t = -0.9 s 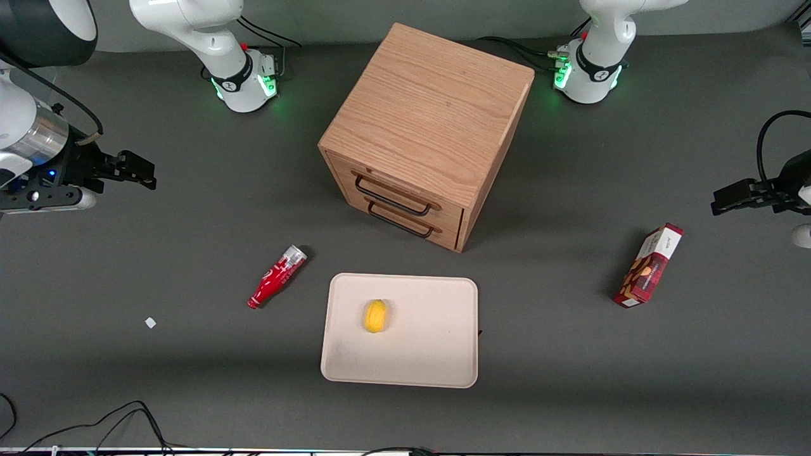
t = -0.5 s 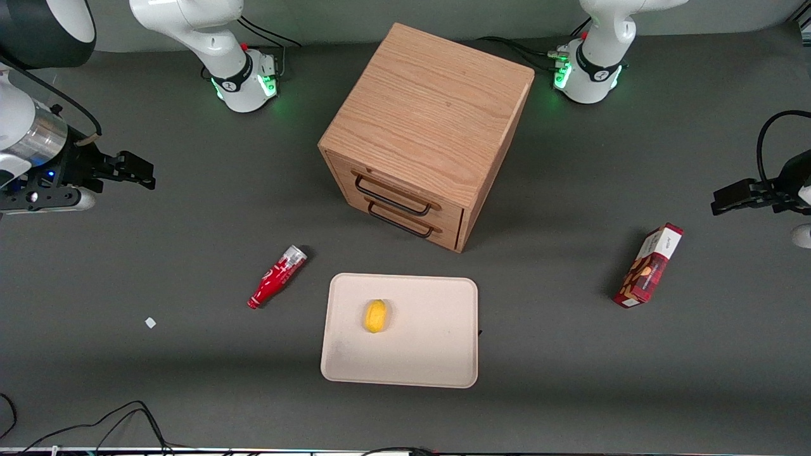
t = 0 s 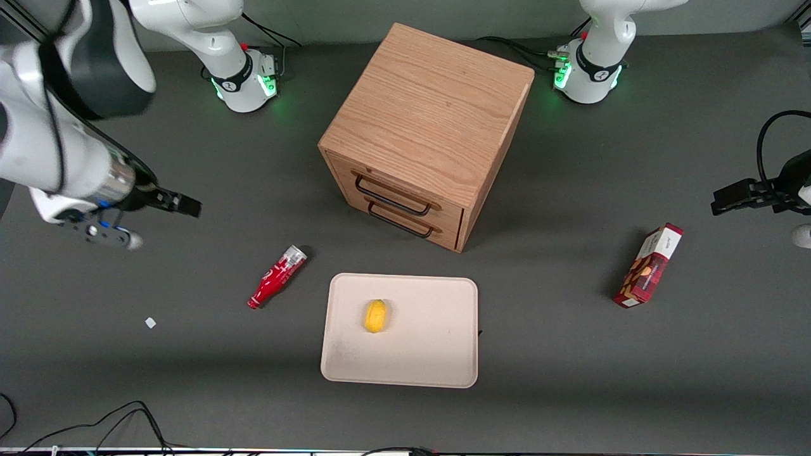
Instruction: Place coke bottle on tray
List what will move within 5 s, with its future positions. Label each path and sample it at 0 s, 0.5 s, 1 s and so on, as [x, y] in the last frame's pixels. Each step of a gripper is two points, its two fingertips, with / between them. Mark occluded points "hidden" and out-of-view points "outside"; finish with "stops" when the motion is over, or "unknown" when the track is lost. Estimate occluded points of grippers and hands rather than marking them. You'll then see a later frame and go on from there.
red coke bottle: [278, 276] [278, 276] [278, 276] [278, 276] [278, 276] [278, 276] [278, 277] [280, 280] [278, 278] [244, 252] [218, 241]
gripper: [155, 201]/[196, 211] [220, 231]/[251, 249] [251, 240]/[277, 259] [264, 255]/[286, 274] [272, 266]/[293, 285] [275, 268]/[296, 287] [275, 269]/[295, 288] [280, 275]/[292, 286] [279, 274]/[291, 285] [242, 243]/[259, 255] [203, 228]/[224, 239]

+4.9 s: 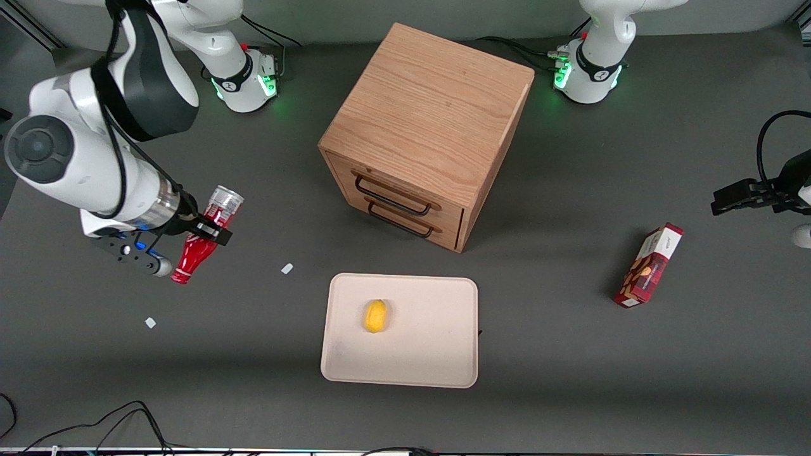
red coke bottle: [208, 234] [258, 270] [315, 305] [338, 322] [338, 324] [340, 324] [342, 324] [342, 324] [349, 324] [355, 323] [356, 323]
gripper: [206, 228]/[227, 238] [235, 257]/[258, 266] [317, 307]/[337, 313] [329, 315]/[349, 316] [329, 320]/[349, 321] [320, 321]/[354, 323] [318, 322]/[352, 324] [318, 323]/[352, 325] [314, 311]/[351, 314] [264, 268]/[306, 274] [193, 197]/[236, 200]

